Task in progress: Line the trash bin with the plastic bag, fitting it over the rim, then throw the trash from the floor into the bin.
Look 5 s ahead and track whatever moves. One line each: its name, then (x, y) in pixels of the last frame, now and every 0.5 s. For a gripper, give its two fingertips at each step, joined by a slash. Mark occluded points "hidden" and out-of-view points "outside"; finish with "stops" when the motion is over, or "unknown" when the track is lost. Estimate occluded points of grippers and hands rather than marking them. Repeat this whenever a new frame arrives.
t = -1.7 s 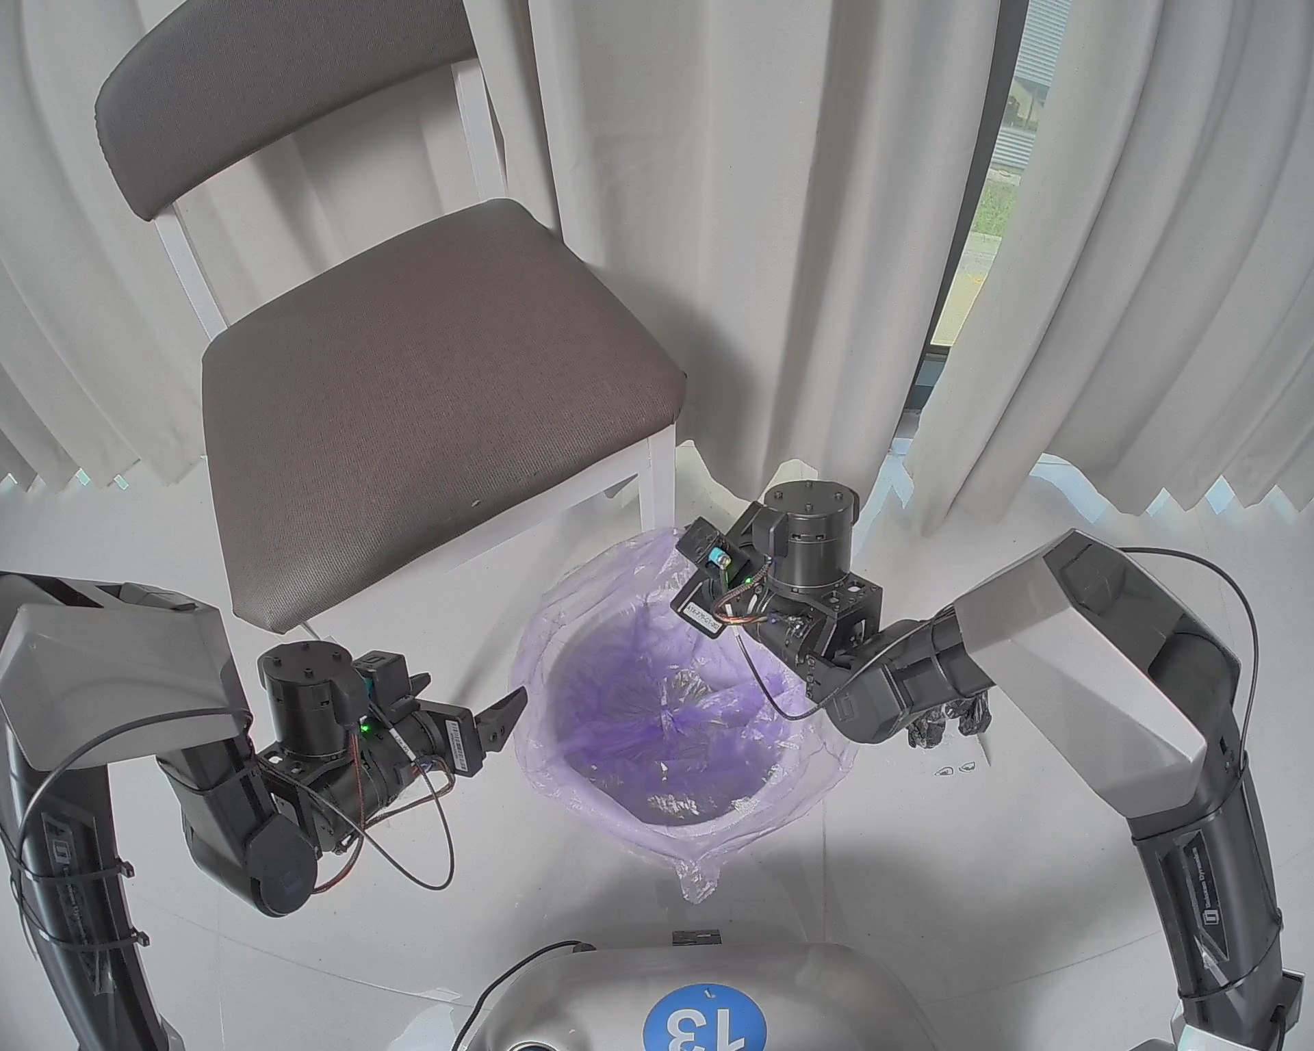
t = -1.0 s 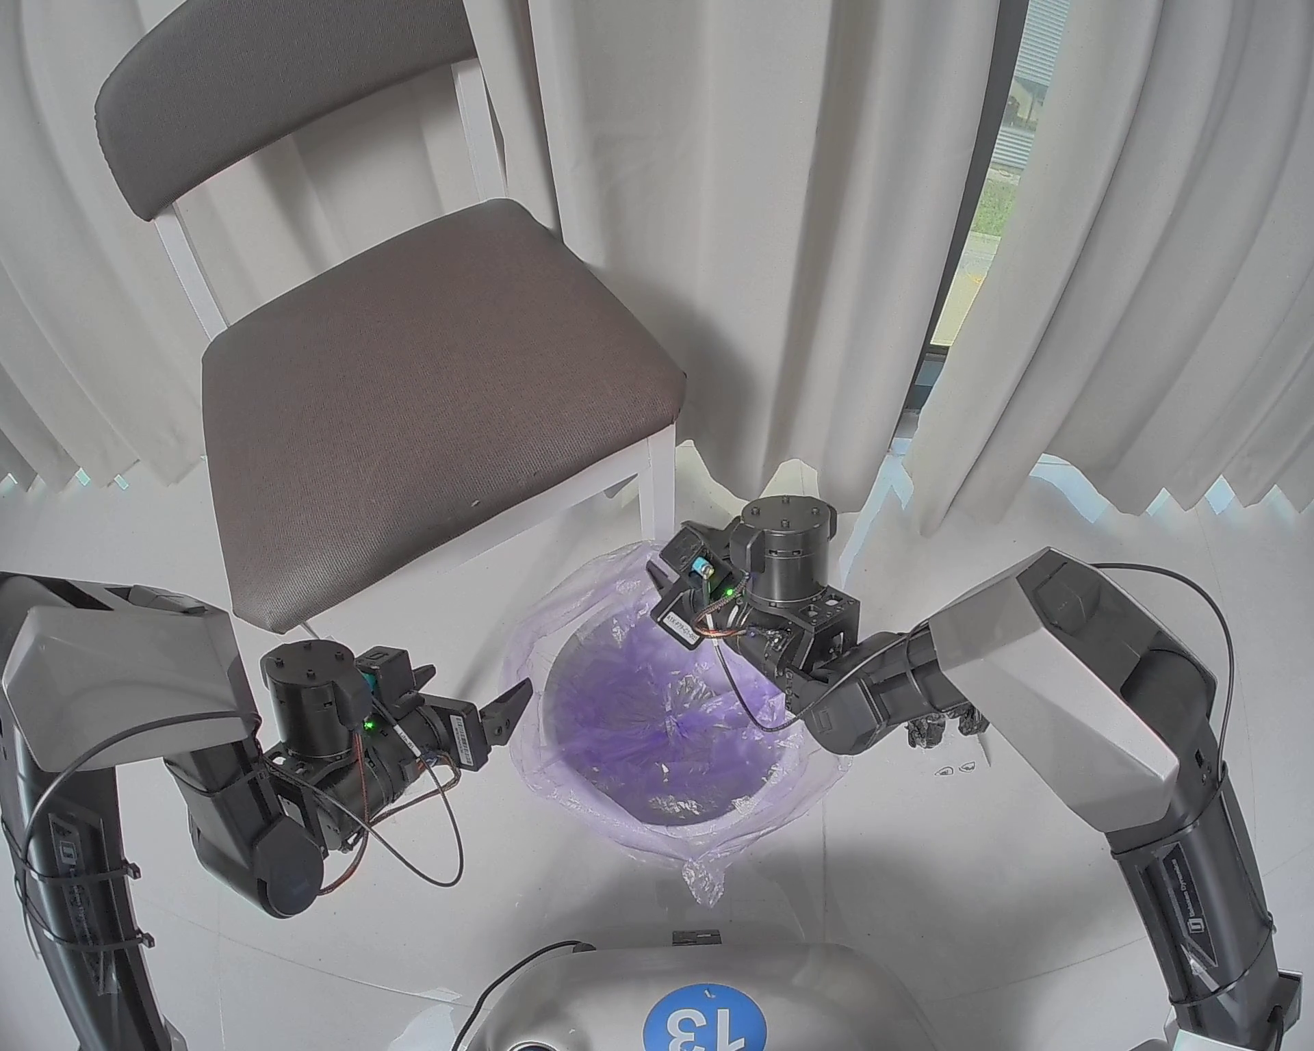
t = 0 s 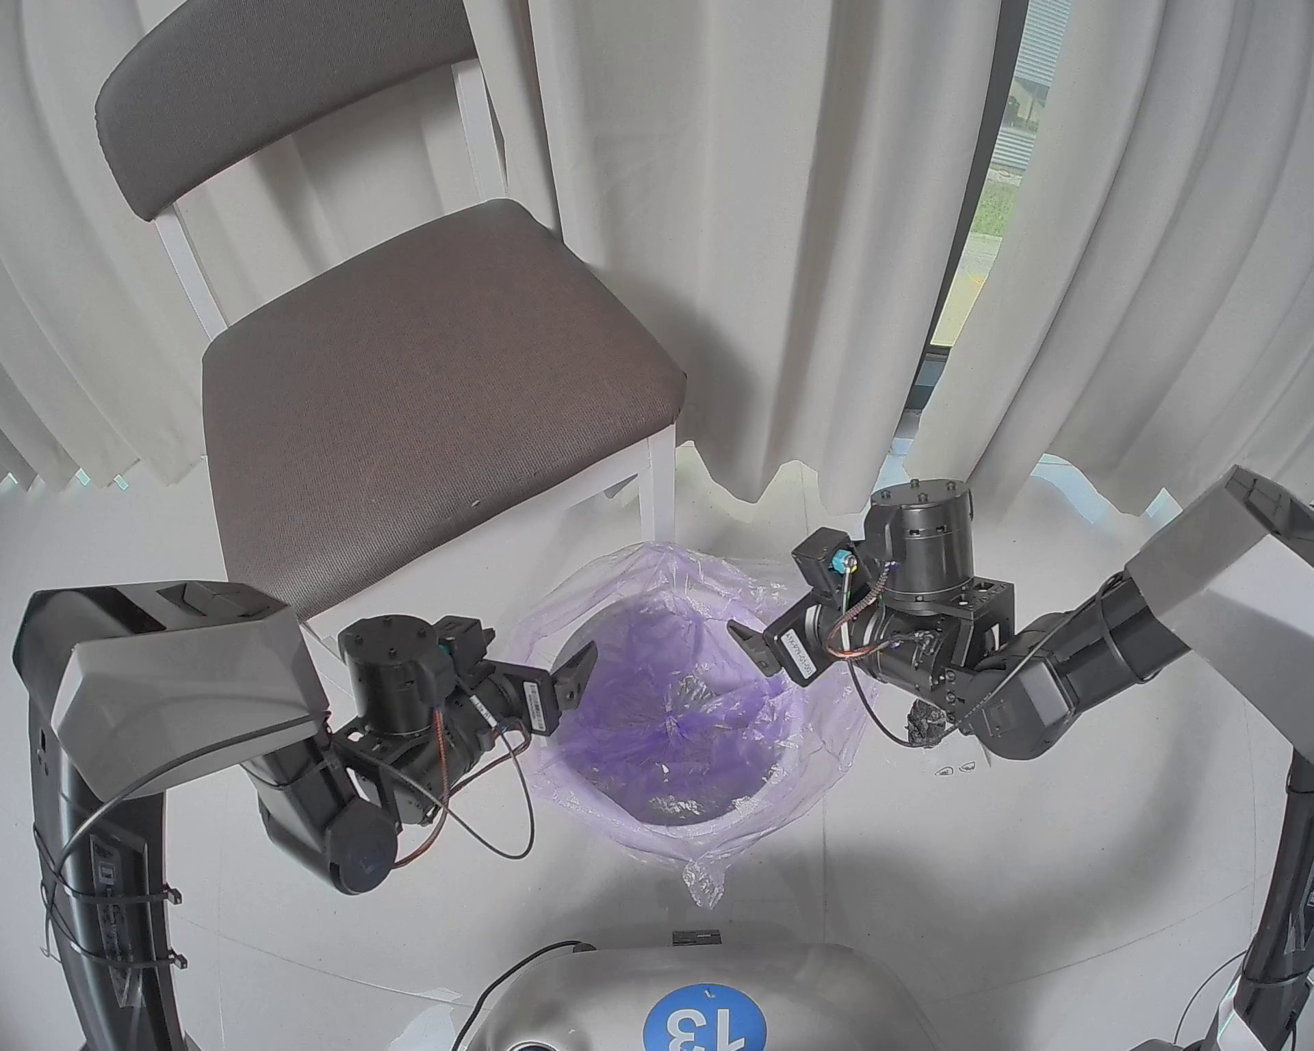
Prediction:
purple plastic bag: (686, 712) (683, 713) (681, 714) (682, 723) (685, 738) stops
robot's left gripper: (501, 631)/(598, 646) (496, 613)/(590, 618) (477, 603)/(568, 597) (470, 628)/(557, 622) (460, 675)/(548, 674) (444, 669)/(534, 666) (431, 742)/(522, 748) (455, 746)/(542, 753) (473, 718)/(556, 722) (457, 719)/(539, 720) (426, 735)/(511, 744)
robot's right gripper: (739, 625)/(827, 556) (798, 597)/(883, 546) (787, 580)/(870, 540) (778, 601)/(858, 562) (780, 620)/(858, 580) (810, 609)/(891, 567) (842, 691)/(921, 640) (825, 717)/(900, 668) (815, 694)/(888, 651) (824, 681)/(897, 640) (857, 686)/(935, 638)

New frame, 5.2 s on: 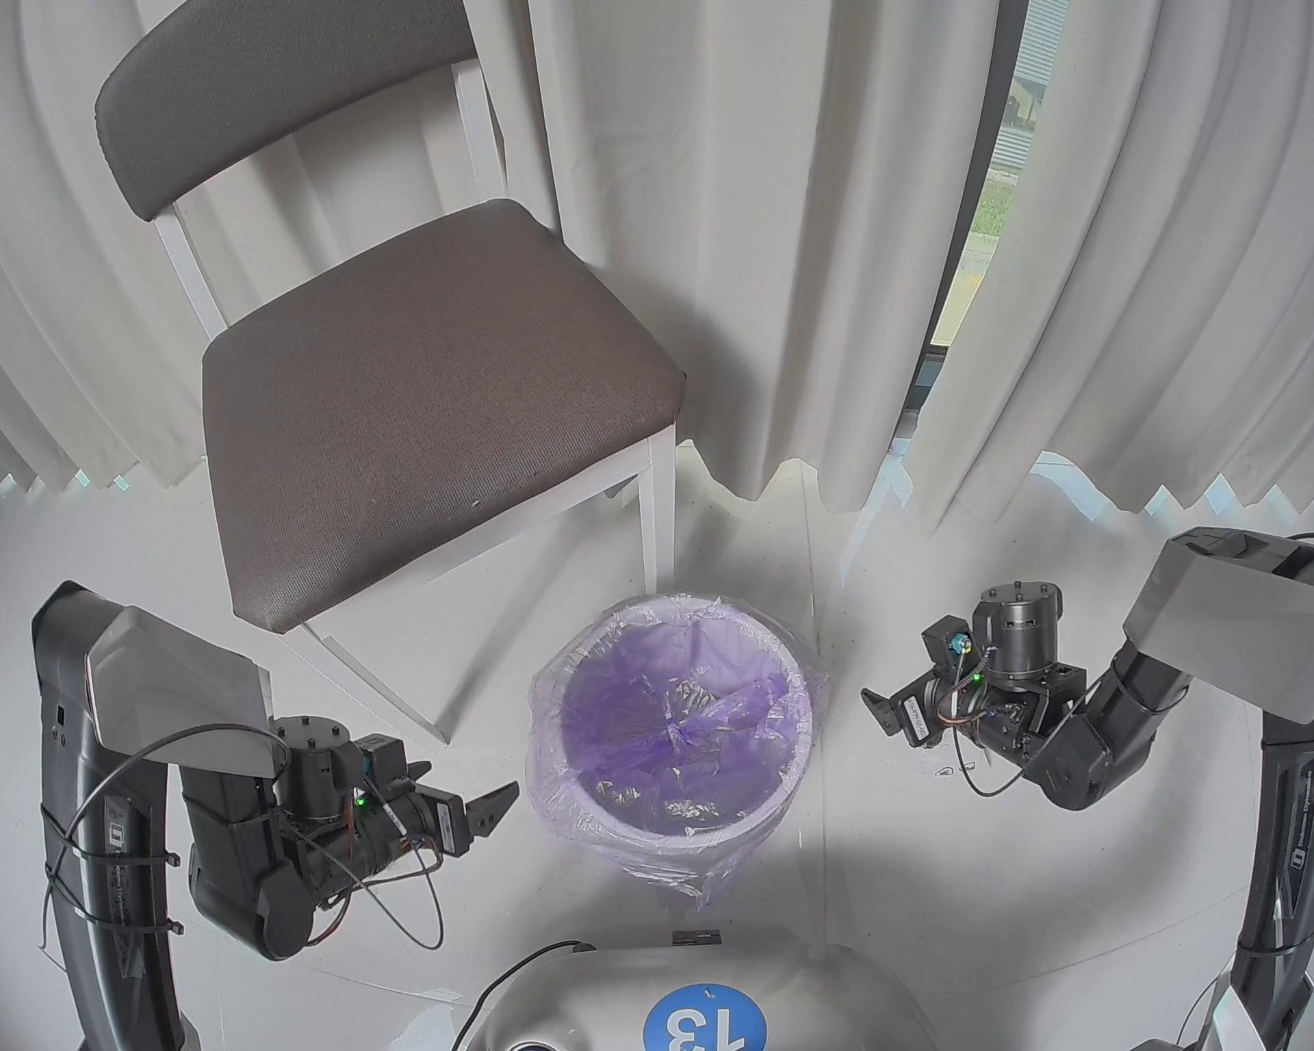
robot's left gripper: (434, 779)/(517, 807) (481, 779)/(562, 816) (504, 765)/(578, 800) (501, 755)/(574, 790) (450, 765)/(530, 807) (440, 719)/(526, 749) (493, 703)/(577, 728) (444, 717)/(533, 727) (375, 678)/(470, 682) (404, 690)/(505, 702) (424, 725)/(528, 737)
robot's right gripper: (870, 695)/(950, 644) (905, 684)/(989, 632) (944, 664)/(1026, 618) (939, 673)/(1020, 629) (944, 656)/(1026, 619) (953, 673)/(1035, 635) (943, 689)/(1023, 649) (886, 731)/(966, 688) (807, 732)/(889, 705) (789, 754)/(867, 726) (834, 727)/(915, 698)

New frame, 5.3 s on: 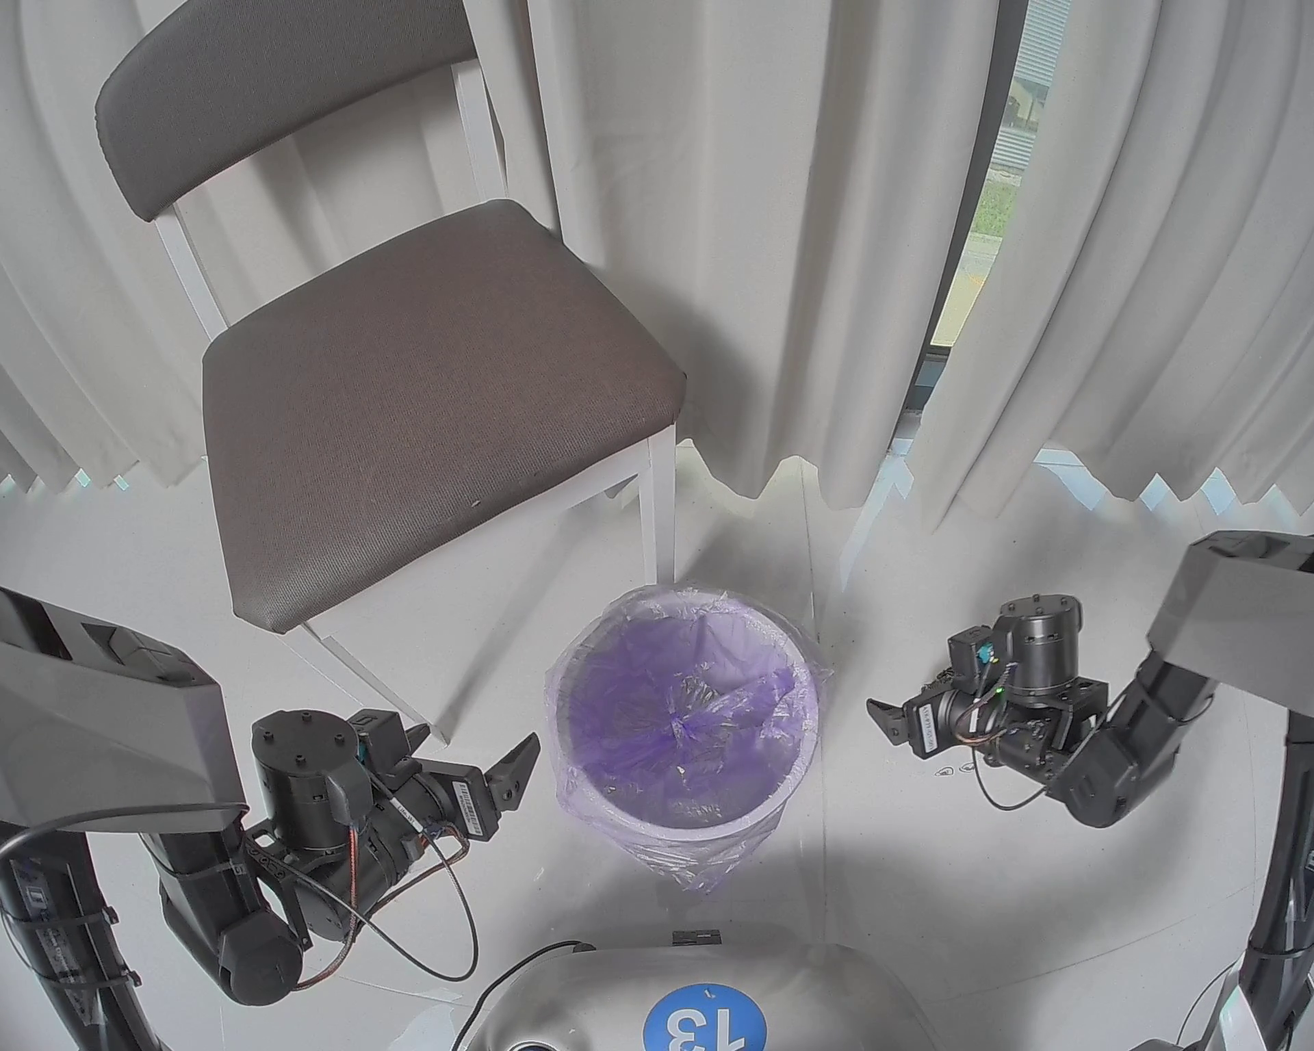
robot's left gripper: (432, 738)/(537, 752) (457, 750)/(565, 772) (453, 705)/(580, 746) (456, 717)/(594, 788) (466, 737)/(602, 813) (457, 718)/(595, 789) (386, 629)/(526, 676) (316, 555)/(453, 586) (301, 544)/(437, 570) (303, 545)/(439, 575) (314, 561)/(452, 599)
robot's right gripper: (880, 700)/(965, 663) (1006, 653)/(1094, 597) (1071, 615)/(1160, 571) (1061, 604)/(1156, 572) (1057, 594)/(1153, 563) (1009, 616)/(1108, 581) (979, 619)/(1071, 609) (969, 664)/(1049, 661) (955, 651)/(1027, 655) (947, 666)/(1016, 678) (951, 687)/(1024, 689)

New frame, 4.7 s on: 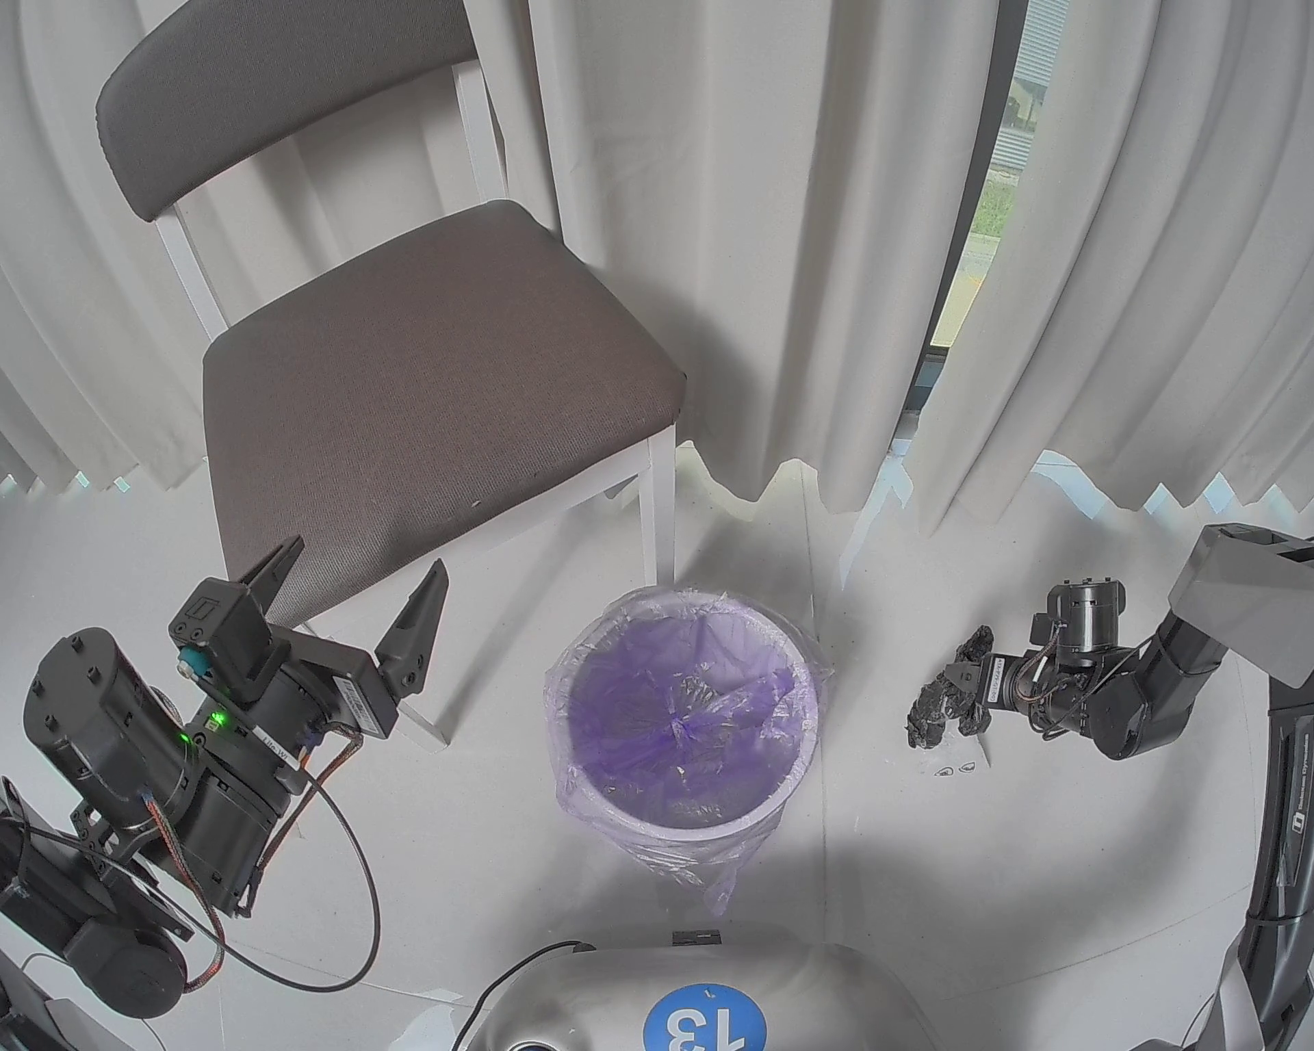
crumpled black plastic: (951, 692) (951, 692) (951, 692) (951, 692) (951, 694) (951, 697) (949, 691) (960, 636) (927, 515) (807, 536) (702, 628)
white paper packet: (951, 737) (951, 737) (951, 737) (951, 738) (953, 743) (955, 748) (955, 744) (967, 691) (937, 588) (825, 635) (731, 715)
robot's left gripper: (308, 551)/(445, 583) (311, 560)/(450, 600) (301, 558)/(440, 598) (305, 575)/(442, 618) (304, 578)/(441, 621) (301, 575)/(439, 618) (301, 575)/(438, 618) (296, 566)/(436, 613) (238, 518)/(391, 587) (182, 478)/(335, 545) (163, 468)/(312, 528)
robot's right gripper: (951, 676)/(1022, 685) (947, 658)/(1021, 660) (935, 666)/(1007, 666) (932, 688)/(1001, 690) (924, 693)/(990, 702) (927, 697)/(967, 707) (940, 701)/(944, 702) (954, 637)/(958, 638) (940, 476)/(945, 478) (758, 569)/(766, 566) (665, 662)/(672, 659)

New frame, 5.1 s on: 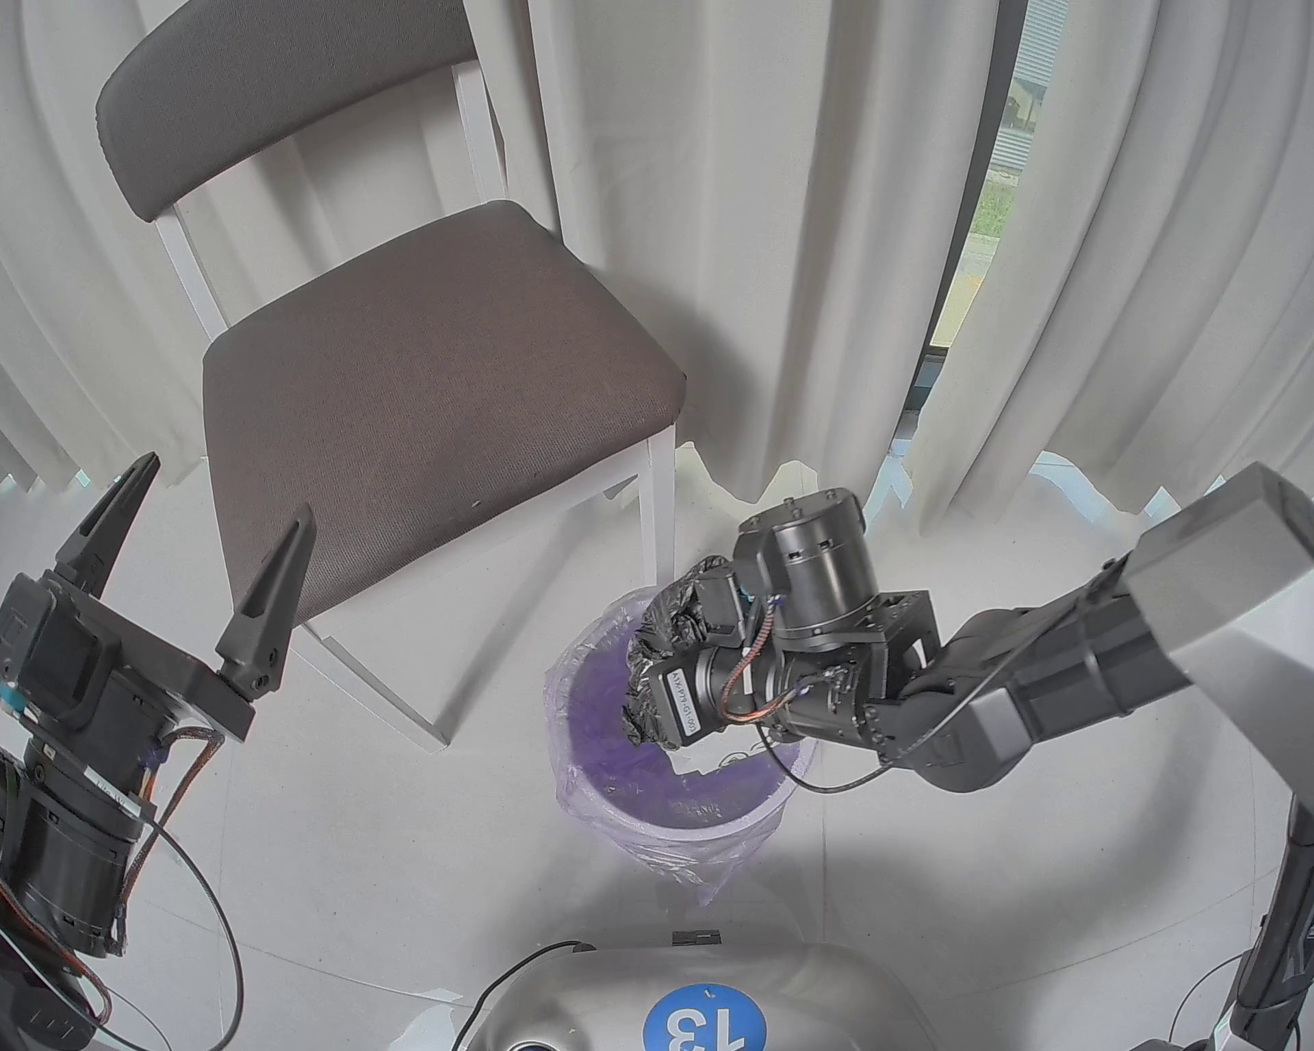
crumpled black plastic: (684, 645) (649, 657) (664, 694) (657, 672) (651, 651) (666, 659) (717, 647) (700, 657) (687, 666) (695, 676) (725, 682)
white paper packet: (714, 727) (673, 719) (689, 751) (683, 731) (677, 710) (680, 720) (719, 709) (702, 715) (679, 716) (680, 718) (709, 719)
robot's left gripper: (162, 467)/(311, 527) (161, 469)/(310, 529) (160, 480)/(310, 556) (157, 478)/(307, 553) (164, 484)/(314, 560) (167, 490)/(318, 567) (167, 490)/(317, 568) (167, 490)/(317, 567) (167, 490)/(317, 568) stops
robot's right gripper: (652, 664)/(659, 661) (621, 665)/(628, 663) (633, 722)/(639, 718) (623, 717)/(630, 713) (619, 658)/(626, 655) (664, 646)/(671, 645) (708, 643)/(715, 642) (670, 659)/(677, 658) (649, 647)/(656, 645) (669, 681)/(675, 679) (712, 673)/(717, 671)

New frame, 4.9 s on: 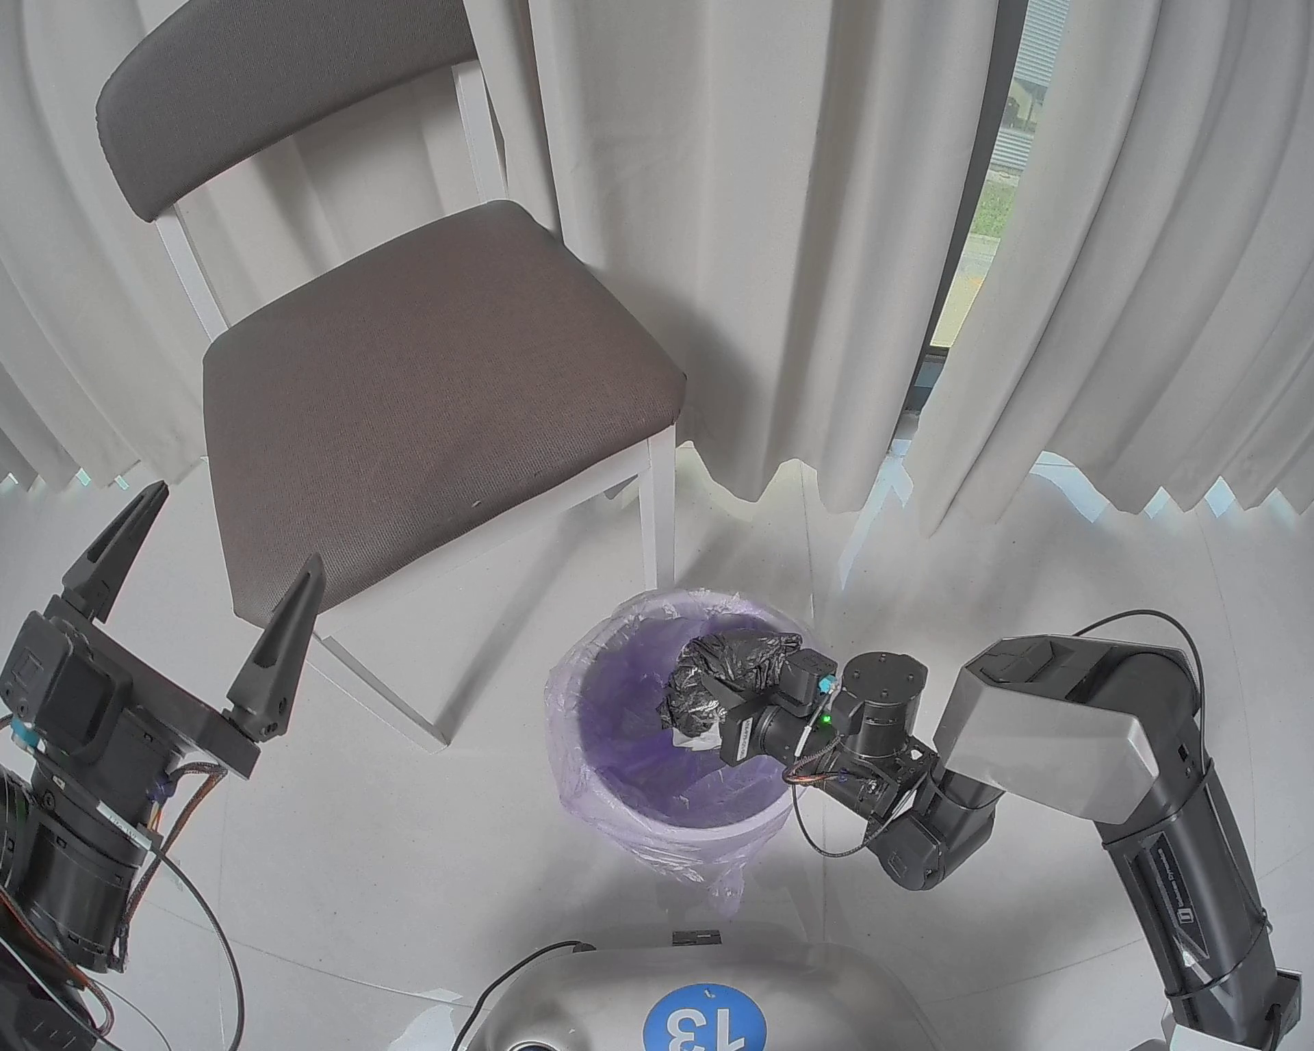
crumpled black plastic: (727, 681) (719, 686) (694, 686) (698, 690) (684, 737) stops
white paper packet: (710, 718) (702, 723) (680, 723) (684, 727) (719, 739) stops
robot's left gripper: (171, 497)/(322, 577) (170, 496)/(320, 575) (170, 496)/(320, 575) (166, 493)/(316, 571) (166, 493)/(316, 571) (169, 496)/(318, 575) (176, 506)/(326, 587) (186, 518)/(336, 603) (189, 525)/(339, 612) (202, 535)/(352, 627) (221, 553)/(370, 650)
robot's right gripper: (707, 674)/(713, 672) (688, 681)/(694, 678) (667, 680)/(672, 678) (671, 688)/(683, 682) (641, 704)/(724, 661) (694, 734)/(776, 679) (903, 688)/(954, 599) (898, 675)/(954, 590) (882, 659)/(947, 576) (904, 777)/(941, 685) (840, 795)/(870, 709)

